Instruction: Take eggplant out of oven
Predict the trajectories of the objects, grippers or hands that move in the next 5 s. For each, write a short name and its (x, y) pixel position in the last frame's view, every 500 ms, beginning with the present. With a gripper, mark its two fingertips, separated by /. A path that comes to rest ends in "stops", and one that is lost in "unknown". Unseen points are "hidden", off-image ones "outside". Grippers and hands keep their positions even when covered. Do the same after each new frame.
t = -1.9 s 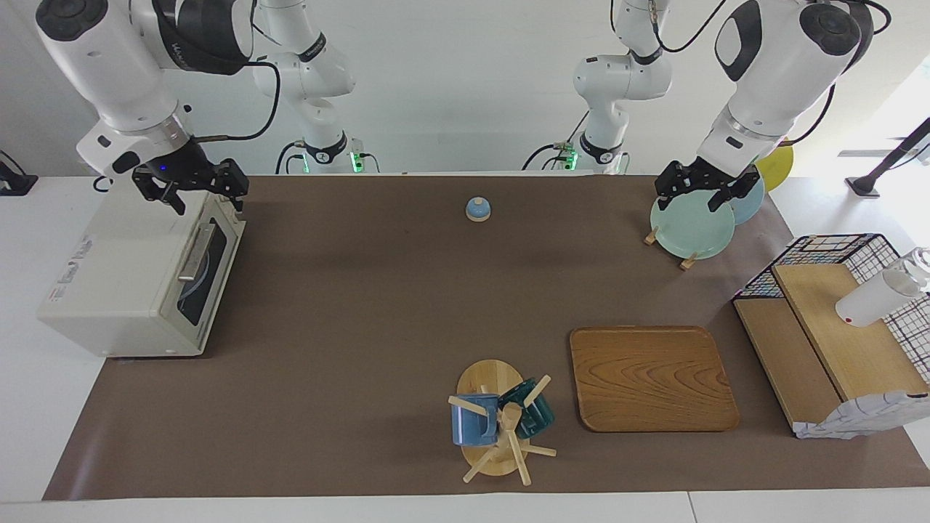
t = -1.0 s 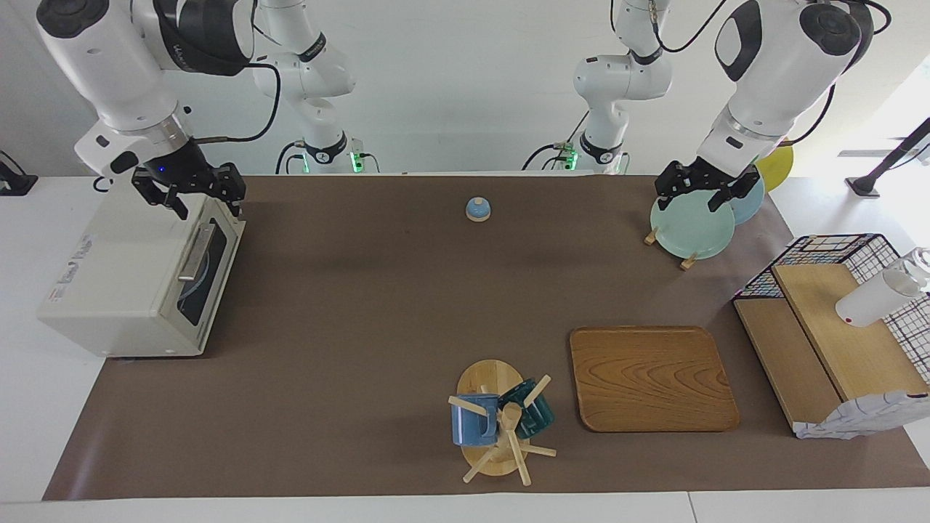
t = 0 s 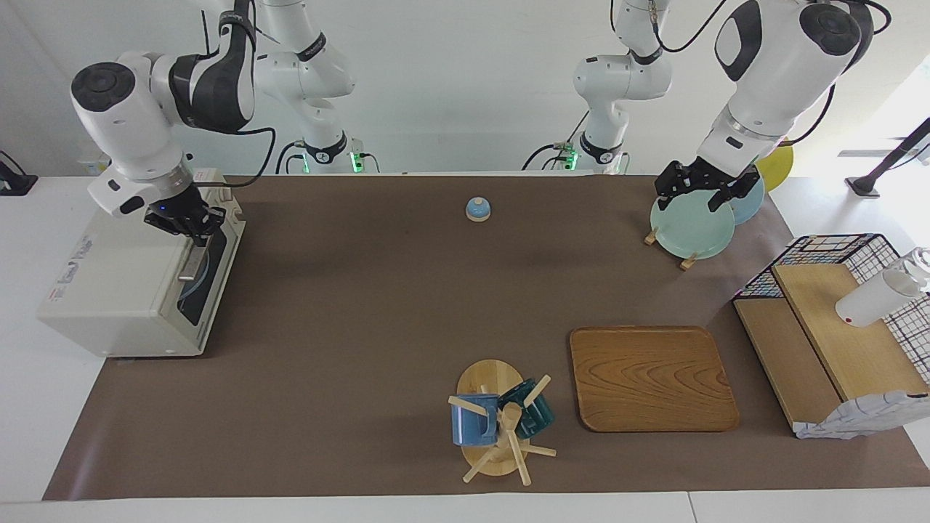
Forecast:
toaster oven door: (205, 272) (205, 272) (205, 272) (213, 274) (233, 281) (244, 286) (252, 292) stops
dark purple eggplant: hidden hidden hidden hidden (182, 273) (188, 274) (195, 274) (198, 275) (198, 275) (198, 275) (205, 278)
robot's right gripper: (201, 243)/(202, 243) (196, 244)/(196, 244) (194, 246)/(195, 246) (212, 250)/(212, 250) (265, 277)/(265, 277) (290, 297)/(291, 297) (296, 306)/(297, 306) (306, 297)/(319, 297) (244, 277)/(267, 278) (240, 275)/(260, 276) (245, 274)/(246, 274)

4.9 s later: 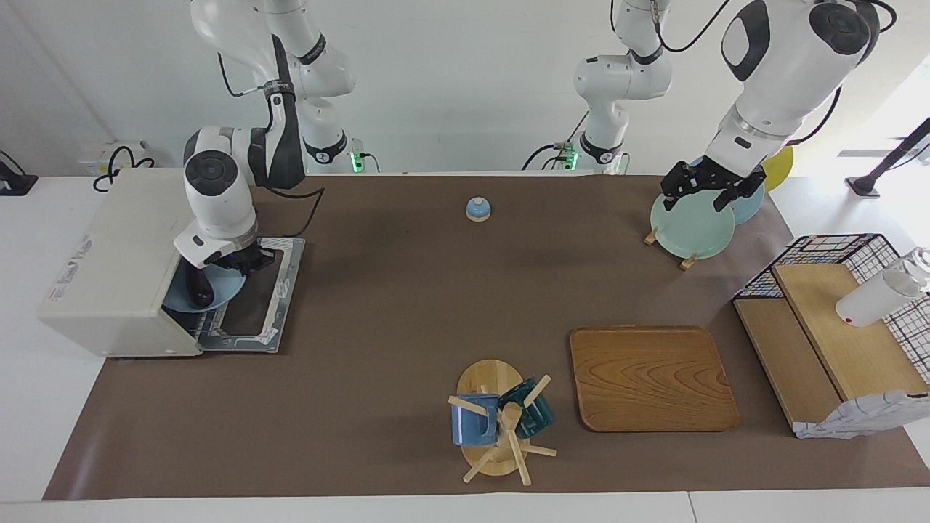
light blue plate: (203, 275) (251, 277) (323, 275) (424, 270) (460, 274) (468, 279) stops
dark purple eggplant: (198, 278) (238, 280) (305, 277) (405, 270) (442, 272) (463, 277) (473, 281) stops
robot's left gripper: (670, 207)/(717, 207) (671, 208)/(717, 207) (673, 208)/(719, 207) (674, 208)/(721, 208) (680, 209)/(727, 208) (681, 210)/(727, 209) (658, 213)/(706, 213) (536, 239)/(580, 240) (461, 262)/(500, 264) (445, 274)/(483, 277) (447, 278)/(482, 280)
robot's right gripper: (244, 274)/(248, 274) (266, 273)/(267, 273) (363, 260)/(364, 260) (467, 267)/(468, 267) (500, 271)/(501, 271) (497, 276)/(517, 278) (420, 277)/(425, 277) (343, 284)/(344, 284) (300, 295)/(301, 295) stops

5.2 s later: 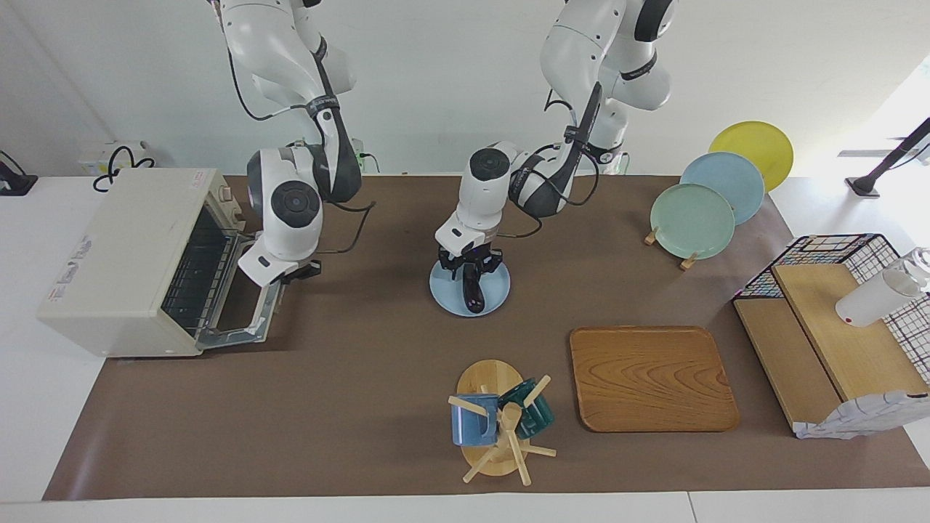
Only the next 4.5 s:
toaster oven door: (248, 288) (215, 274) (205, 272) stops
dark purple eggplant: (472, 282) (489, 286) (597, 312) (654, 371) (663, 386) stops
robot's left gripper: (453, 281)/(475, 282) (472, 286)/(486, 286) (578, 305)/(592, 305) (648, 369)/(662, 367) (647, 379)/(662, 378) (641, 370)/(681, 367) (684, 313)/(728, 310) (694, 220)/(742, 218) (680, 215)/(725, 213) (680, 211)/(726, 209)
robot's right gripper: (283, 280)/(284, 280) (224, 253)/(224, 253) (209, 236)/(213, 236) (222, 224)/(234, 223) (189, 214)/(240, 212) (188, 211)/(239, 210) (183, 209)/(233, 209) (188, 198)/(238, 199) stops

